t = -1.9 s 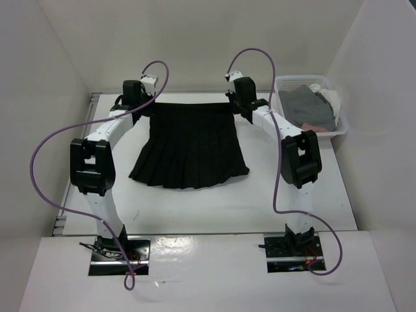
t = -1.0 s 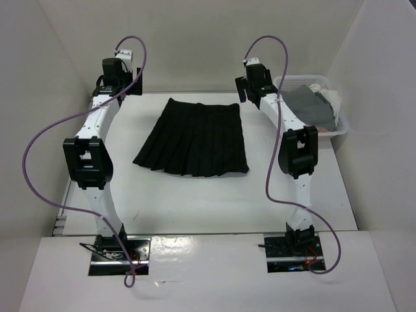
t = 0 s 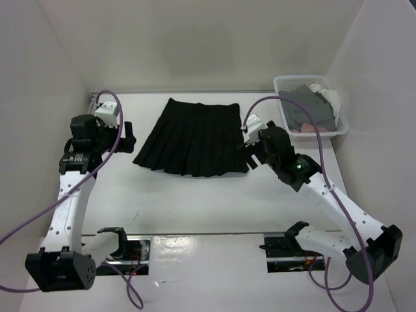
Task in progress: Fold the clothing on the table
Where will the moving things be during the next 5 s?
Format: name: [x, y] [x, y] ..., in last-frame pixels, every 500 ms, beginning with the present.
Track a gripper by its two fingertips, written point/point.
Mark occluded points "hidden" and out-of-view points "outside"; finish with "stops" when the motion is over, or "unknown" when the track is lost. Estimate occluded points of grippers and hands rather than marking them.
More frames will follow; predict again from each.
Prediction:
robot's left gripper: [112, 136]/[135, 139] [113, 142]/[136, 146] [112, 144]/[135, 148] [111, 144]/[134, 148] [111, 144]/[134, 148] [111, 144]/[134, 148] [110, 143]/[134, 147] [110, 143]/[134, 147] [121, 141]/[141, 145] [140, 112]/[152, 113] [146, 142]/[159, 144]
robot's right gripper: [249, 153]/[268, 139] [242, 184]/[253, 165] [237, 186]/[247, 168] [235, 183]/[244, 166] [239, 174]/[250, 158] [245, 164]/[258, 151] [255, 147]/[274, 139] [248, 146]/[268, 135] [249, 128]/[268, 119] [242, 122]/[255, 116] [244, 147]/[257, 140]

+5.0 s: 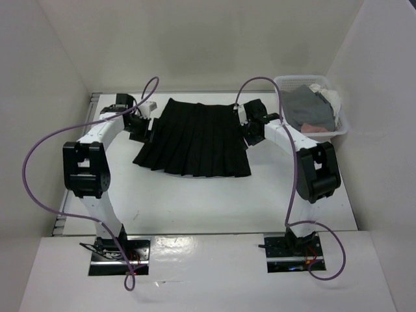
robot's left gripper: [146, 142]/[159, 144] [128, 161]/[139, 161] [131, 163]/[139, 163] [133, 158]/[139, 158] [135, 159]/[139, 159] [134, 163]/[141, 163] [137, 165]/[137, 165] [135, 165]/[142, 165] [133, 162]/[140, 164] [135, 159]/[142, 160] [138, 161]/[143, 162]
robot's right gripper: [244, 147]/[257, 140] [251, 155]/[265, 148] [250, 158]/[265, 150] [250, 158]/[264, 151] [249, 160]/[264, 152] [250, 160]/[264, 152] [250, 161]/[265, 154] stops

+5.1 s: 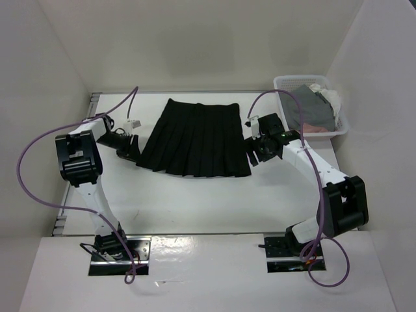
black pleated skirt: [195, 140] [197, 142] [199, 144] [198, 145] [198, 145] [198, 145] [198, 145] [197, 145] [197, 146] [198, 149] [199, 157]
robot's left gripper: [138, 162]/[143, 162] [143, 167]/[144, 167] [143, 172]/[143, 172] [141, 174]/[141, 174] [140, 174]/[140, 174] [140, 174]/[140, 174] [140, 174]/[140, 174] [139, 174]/[139, 174] [139, 174]/[139, 174] [136, 172]/[136, 172] [137, 175]/[137, 175]
robot's right gripper: [251, 162]/[266, 155] [252, 162]/[266, 155] [252, 163]/[267, 156] [257, 171]/[272, 167] [254, 168]/[268, 164] [254, 168]/[268, 163] [253, 165]/[266, 161] [248, 167]/[258, 162] [254, 165]/[254, 165] [257, 160]/[257, 160] [258, 164]/[258, 164]

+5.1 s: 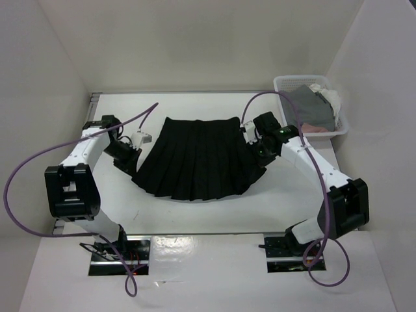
black pleated skirt: [200, 160] [200, 164] [204, 156] [207, 149] [207, 152] stops
robot's left gripper: [136, 176]/[136, 176] [136, 165]/[136, 165] [139, 146]/[139, 146] [135, 136]/[135, 136] [150, 170]/[150, 170] [145, 163]/[155, 170] [150, 136]/[164, 139] [156, 105]/[169, 107] [164, 115]/[175, 116] [166, 118]/[175, 119] [166, 119]/[175, 120]
robot's right gripper: [259, 166]/[259, 166] [260, 165]/[260, 165] [270, 147]/[270, 147] [276, 143]/[276, 143] [262, 166]/[263, 165] [257, 167]/[273, 156] [245, 148]/[259, 142] [238, 119]/[252, 114] [243, 122]/[256, 120] [240, 119]/[252, 117] [233, 115]/[245, 113]

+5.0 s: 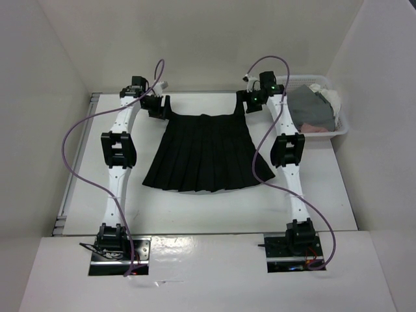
black pleated skirt: [207, 155] [208, 156] [209, 157] [209, 156] [208, 151] [207, 155] [205, 158] [204, 133] [204, 138] [201, 156] [197, 175]
robot's left gripper: [166, 119]/[175, 120] [173, 120]/[181, 122] [176, 122]/[180, 123] [174, 121]/[174, 121] [174, 111]/[174, 111] [171, 123]/[171, 123] [167, 124]/[167, 124] [164, 96]/[164, 96] [164, 116]/[164, 116] [159, 133]/[159, 133] [156, 155]/[156, 155]
robot's right gripper: [233, 115]/[245, 113] [233, 118]/[242, 116] [242, 119]/[245, 118] [244, 119]/[244, 119] [244, 106]/[244, 106] [242, 110]/[242, 110] [248, 115]/[248, 115] [251, 90]/[251, 90] [245, 97]/[245, 97] [237, 124]/[237, 124] [242, 153]/[242, 153]

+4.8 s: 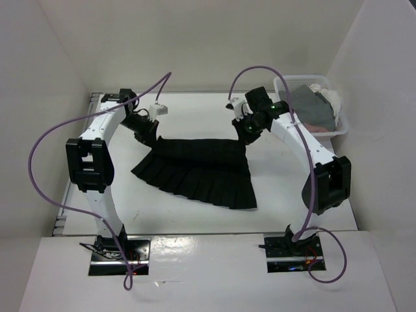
black pleated skirt: [198, 171] [195, 180] [197, 185] [202, 187] [202, 187] [202, 187] [202, 187] [202, 180] [201, 166] [200, 154] [200, 142]
robot's left gripper: [157, 148]/[157, 148] [152, 160]/[152, 160] [145, 167]/[148, 174] [143, 167]/[147, 176] [148, 159]/[155, 171] [149, 168]/[160, 177] [155, 173]/[168, 184] [155, 170]/[169, 181] [159, 149]/[175, 158] [148, 133]/[164, 140] [140, 114]/[158, 121]
robot's right gripper: [241, 144]/[241, 144] [237, 164]/[237, 164] [232, 186]/[232, 186] [229, 212]/[231, 196] [226, 194]/[232, 177] [227, 191]/[236, 176] [229, 190]/[240, 177] [229, 188]/[242, 175] [222, 151]/[237, 141] [221, 129]/[236, 119] [226, 117]/[243, 109]

